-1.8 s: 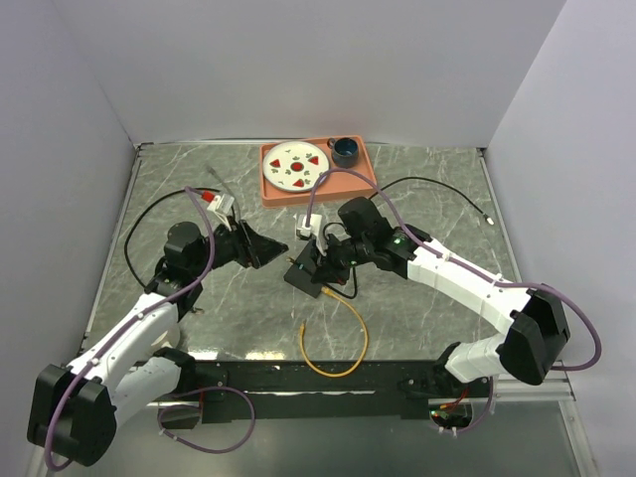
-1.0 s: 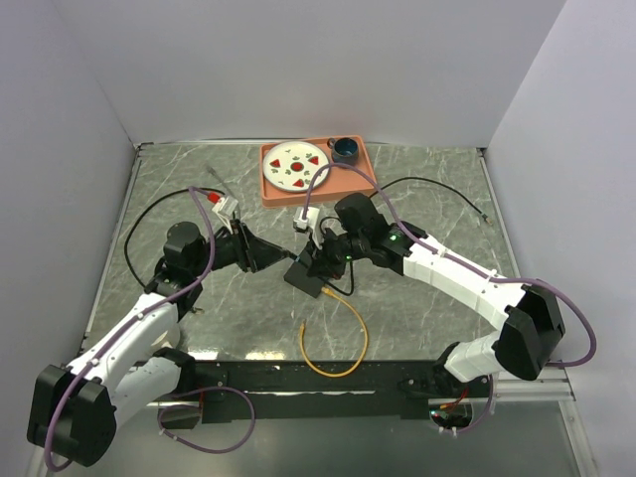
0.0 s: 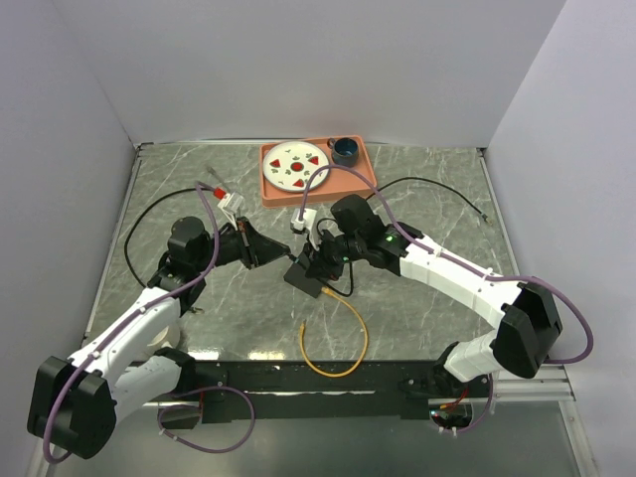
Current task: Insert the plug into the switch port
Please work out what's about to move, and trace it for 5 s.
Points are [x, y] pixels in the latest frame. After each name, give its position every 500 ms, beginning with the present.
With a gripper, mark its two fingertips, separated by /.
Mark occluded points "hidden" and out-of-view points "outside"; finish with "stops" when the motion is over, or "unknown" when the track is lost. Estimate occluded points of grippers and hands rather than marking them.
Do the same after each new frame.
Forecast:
black cable: [390, 232] [389, 231] [389, 230] [389, 230] [389, 230] [389, 230] [391, 230] [396, 230] [416, 229] [419, 235] [416, 238]
robot's left gripper: [289, 249]/[289, 249] [288, 244]/[288, 245] [288, 242]/[288, 242] [288, 241]/[288, 241] [288, 241]/[288, 241] [289, 242]/[289, 242] [288, 242]/[290, 242] [274, 231]/[292, 230] [274, 233]/[294, 231] [281, 241]/[301, 237] [287, 245]/[306, 240]
robot's right gripper: [306, 275]/[306, 274] [297, 272]/[309, 246] [291, 257]/[302, 237] [290, 257]/[297, 242] [290, 252]/[290, 252] [288, 254]/[292, 246] [290, 253]/[292, 249] [310, 257]/[313, 253] [345, 257]/[348, 255] [344, 277]/[347, 275] [340, 289]/[343, 287]

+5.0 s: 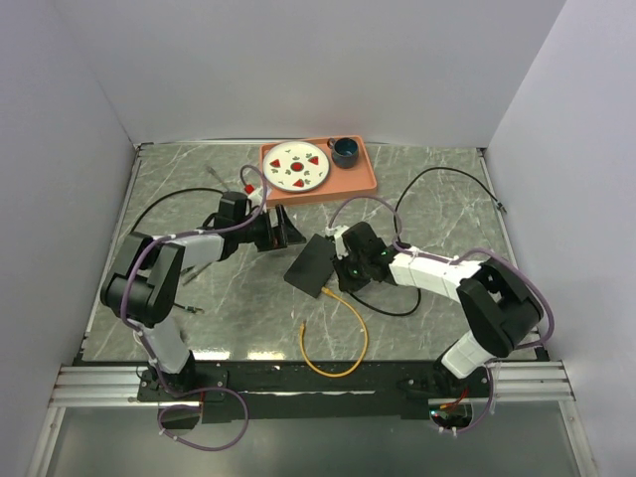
yellow cable: [336, 338] [336, 338] [336, 338] [334, 339] [330, 339] [326, 340] [321, 341] [317, 342] [317, 342] [315, 342] [321, 339]
robot's left gripper: [286, 245]/[305, 240] [293, 246]/[310, 242] [296, 247]/[313, 243] [298, 249]/[314, 245] [300, 251]/[313, 248] [302, 251]/[313, 249] [305, 252]/[314, 252] [306, 253]/[314, 253] [306, 255]/[314, 255] [307, 255]/[316, 255] [299, 256]/[314, 255]
robot's right gripper: [341, 289]/[343, 287] [338, 288]/[341, 286] [336, 286]/[339, 284] [333, 286]/[336, 284] [330, 286]/[333, 284] [330, 287]/[332, 285] [328, 287]/[331, 285] [328, 286]/[331, 285] [327, 286]/[330, 285] [327, 287]/[330, 285] [323, 282]/[329, 279]

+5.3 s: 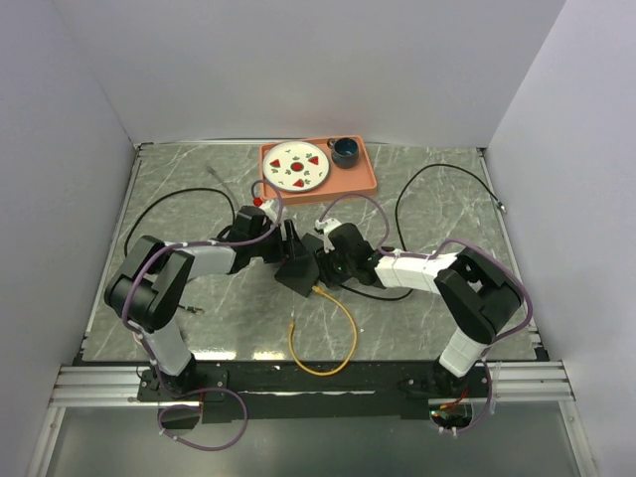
black cable: [179, 246] [179, 246] [179, 246] [179, 246] [178, 246] [176, 248] [171, 257] [191, 255] [226, 253] [248, 249] [257, 250]
gray cable: [219, 227] [219, 227] [219, 227] [219, 227] [219, 227] [220, 227] [229, 228] stops
robot's left gripper: [291, 257]/[309, 254] [279, 252]/[304, 249] [259, 230]/[286, 227] [230, 228]/[254, 221] [211, 237]/[233, 229] [214, 235]/[222, 233] [220, 232]/[220, 232] [246, 219]/[246, 219] [279, 222]/[279, 222] [299, 218]/[299, 218] [306, 217]/[306, 217]
robot's right gripper: [320, 277]/[332, 271] [314, 272]/[337, 259] [311, 260]/[336, 248] [310, 258]/[336, 245] [310, 259]/[335, 246] [310, 259]/[335, 246] [311, 259]/[336, 246] [310, 258]/[335, 244] [298, 260]/[320, 246] [283, 260]/[298, 253] [285, 251]/[285, 251]

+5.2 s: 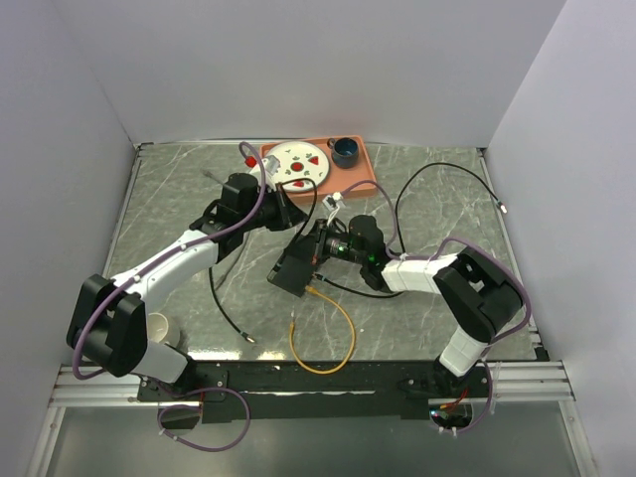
black cable: [260, 252] [269, 252] [301, 234] [320, 225] [323, 225] [326, 226] [330, 227] [326, 218] [307, 185] [299, 156] [351, 199]
gray cable: [232, 230] [233, 229] [242, 226] [247, 224] stops
robot's left gripper: [307, 216]/[307, 216] [288, 207]/[310, 205] [285, 218]/[295, 217] [307, 230]/[303, 233] [319, 247]/[315, 245] [319, 249]/[314, 251] [319, 254]/[317, 257] [319, 243]/[319, 243] [296, 189]/[296, 190] [325, 138]/[325, 139] [349, 197]/[349, 197]
robot's right gripper: [286, 249]/[286, 249] [298, 246]/[298, 246] [319, 228]/[319, 228] [330, 233]/[330, 233] [335, 235]/[335, 235] [338, 235]/[338, 235] [343, 232]/[343, 232] [336, 243]/[343, 224] [334, 262]/[348, 229] [339, 265]/[354, 231] [347, 270]/[363, 233]

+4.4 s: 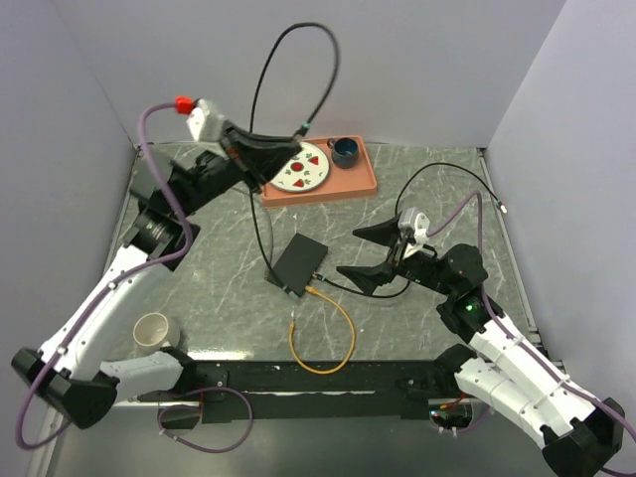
black cable: [286, 145] [338, 188] [358, 220] [361, 230] [371, 234] [373, 236] [374, 236] [374, 237] [372, 253] [373, 259] [383, 259]
robot's left gripper: [300, 142]/[301, 143] [353, 169]/[354, 169] [325, 259]/[325, 260] [325, 262]/[325, 262] [327, 271]/[327, 271] [328, 273]/[328, 273] [328, 271]/[328, 272] [328, 271]/[328, 272] [326, 273]/[327, 274] [322, 265]/[327, 277] [303, 225]/[327, 248]
robot's right gripper: [338, 265]/[353, 231] [346, 268]/[362, 232] [348, 275]/[362, 235] [339, 275]/[349, 240] [333, 275]/[339, 249] [332, 273]/[336, 255] [332, 270]/[334, 260] [332, 271]/[334, 260] [334, 270]/[334, 269] [333, 272]/[333, 271] [338, 265]/[339, 264]

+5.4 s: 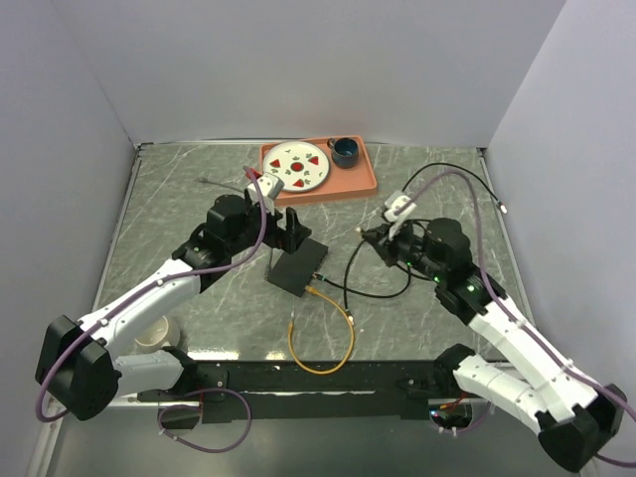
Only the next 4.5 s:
black network switch: [298, 265] [298, 265] [298, 265] [298, 265] [298, 265] [298, 265] [298, 265] [297, 265] [290, 264] [283, 263]
yellow cable: [323, 336] [323, 336] [323, 336] [323, 336] [323, 336] [323, 336] [323, 336] [323, 335] [316, 335] [307, 335]
black cable: [392, 259] [407, 267] [409, 268] [395, 259] [382, 253] [379, 252] [378, 252] [376, 253] [372, 255] [367, 257]
robot's left gripper: [283, 215]/[310, 230] [275, 219]/[303, 229] [265, 229]/[290, 231] [274, 237]/[295, 237] [277, 239]/[297, 239] [280, 243]/[299, 242] [281, 245]/[299, 244] [280, 247]/[299, 246] [282, 246]/[299, 244] [279, 244]/[290, 243]
robot's right gripper: [365, 233]/[366, 232] [385, 221]/[386, 220] [354, 251]/[355, 251] [333, 257]/[334, 257] [326, 266]/[327, 265] [325, 270]/[326, 269] [326, 267]/[327, 266] [323, 268]/[324, 267] [317, 270]/[318, 269] [311, 271]/[312, 270]

